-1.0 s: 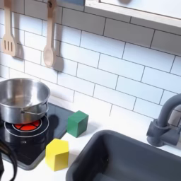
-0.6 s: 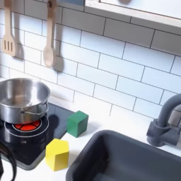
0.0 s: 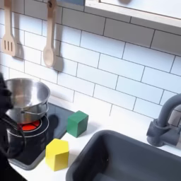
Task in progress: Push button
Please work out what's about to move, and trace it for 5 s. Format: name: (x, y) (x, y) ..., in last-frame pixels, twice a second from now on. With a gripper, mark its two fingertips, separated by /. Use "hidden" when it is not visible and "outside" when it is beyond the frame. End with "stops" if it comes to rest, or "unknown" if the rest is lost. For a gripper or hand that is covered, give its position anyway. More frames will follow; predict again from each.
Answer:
black robot gripper: outside outside outside (0, 90)/(2, 92) (2, 65)/(6, 66) (2, 47)/(6, 48) (4, 27)/(9, 28) outside outside outside outside

